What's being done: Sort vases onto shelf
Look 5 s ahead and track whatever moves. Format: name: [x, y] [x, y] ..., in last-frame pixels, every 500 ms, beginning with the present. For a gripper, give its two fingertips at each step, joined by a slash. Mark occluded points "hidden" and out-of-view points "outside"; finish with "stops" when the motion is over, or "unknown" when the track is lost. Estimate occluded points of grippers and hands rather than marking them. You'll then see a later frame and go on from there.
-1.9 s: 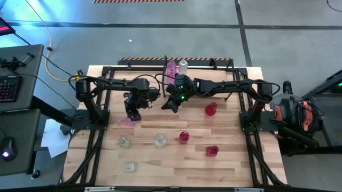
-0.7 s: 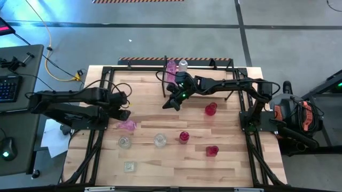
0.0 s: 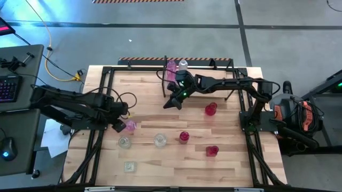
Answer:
small pink glass vase: [127, 125] [127, 125] [127, 125] [127, 126] [132, 129] [134, 130] [137, 132] [138, 133] [139, 133] [142, 135] [143, 135]
robot's left gripper: [116, 125]/[119, 129] [116, 125]/[116, 129] [116, 125]/[116, 128] [116, 123]/[116, 126] [121, 123]/[121, 126] [124, 124]/[125, 127] [129, 124]/[130, 126] [130, 125]/[131, 127] [130, 126]/[132, 128] [134, 127]/[136, 129] [134, 126]/[136, 128]

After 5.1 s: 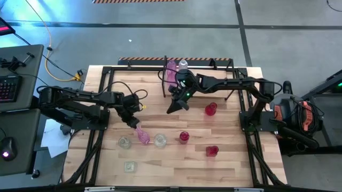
small pink glass vase: [143, 135] [143, 135] [143, 135] [145, 134] [146, 134] [148, 131] [150, 122] [157, 117] [163, 111] [168, 102] [173, 94]
robot's left gripper: [134, 127]/[136, 128] [136, 127]/[139, 130] [137, 127]/[140, 129] [137, 128]/[138, 129] [140, 128]/[140, 128] [140, 126]/[140, 126] [142, 117]/[142, 117] [148, 113]/[148, 113] [162, 105]/[162, 105] [170, 95]/[170, 95] [168, 87]/[168, 87]
robot's right gripper: [168, 114]/[168, 114] [165, 117]/[165, 117] [164, 115]/[164, 115] [164, 115]/[164, 115] [164, 115]/[164, 115] [165, 114]/[165, 114] [172, 98]/[172, 98] [186, 89]/[186, 89] [195, 94]/[195, 94] [199, 99]/[199, 99] [190, 101]/[190, 101]

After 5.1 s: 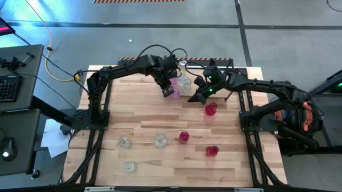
robot's right gripper: [188, 101]/[188, 101] [182, 98]/[182, 98] [178, 102]/[178, 102] [178, 99]/[178, 99] [176, 97]/[176, 97] [172, 96]/[172, 96] [174, 95]/[174, 95] [174, 95]/[174, 95] [175, 92]/[175, 92] stops

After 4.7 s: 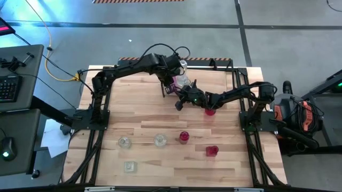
robot's left gripper: [170, 83]/[171, 83] [172, 86]/[172, 87] [171, 83]/[172, 84] [171, 83]/[171, 84] [172, 83]/[172, 84] [176, 78]/[176, 80] [178, 74]/[178, 75] [171, 62]/[172, 63] [140, 49]/[141, 50] [109, 48]/[110, 49] [108, 49]/[109, 50]
robot's right gripper: [175, 92]/[175, 92] [175, 92]/[175, 92] [174, 92]/[174, 92] [174, 92]/[174, 92] [175, 93]/[175, 93] [175, 93]/[175, 93] [175, 93]/[175, 93] [172, 99]/[172, 99] [177, 101]/[177, 101] [179, 93]/[179, 93] [178, 92]/[178, 92]

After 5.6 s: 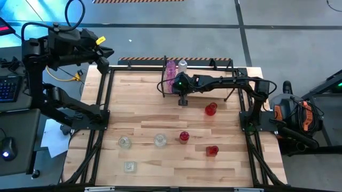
robot's left gripper: [112, 50]/[113, 51] [113, 50]/[114, 51] [113, 50]/[114, 51] [113, 51]/[114, 52] [113, 50]/[114, 52] [119, 56]/[120, 57] [128, 76]/[129, 77] [128, 77]/[129, 78] [131, 79]/[132, 80] stops
robot's right gripper: [175, 91]/[175, 91] [174, 92]/[174, 92] [176, 90]/[176, 90] [175, 89]/[175, 89] [170, 92]/[170, 92] [167, 71]/[167, 71] [198, 77]/[198, 77] [206, 85]/[206, 85] [199, 84]/[199, 84] [195, 85]/[195, 85] [191, 87]/[191, 87]

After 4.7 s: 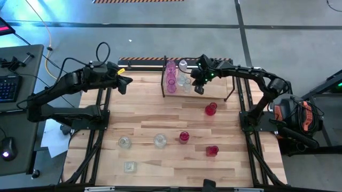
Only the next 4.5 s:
round red glass vase: [211, 109] [211, 109] [211, 109] [211, 109] [211, 109] [211, 109] [212, 111] [212, 110] [207, 100] [200, 84]
robot's right gripper: [192, 85]/[192, 85] [189, 88]/[189, 88] [187, 87]/[187, 87] [189, 89]/[189, 89] [200, 85]/[200, 85] [211, 99]/[213, 96] [212, 106]/[215, 102] [213, 108]/[215, 106] [208, 100]/[208, 100] [203, 82]/[203, 82]

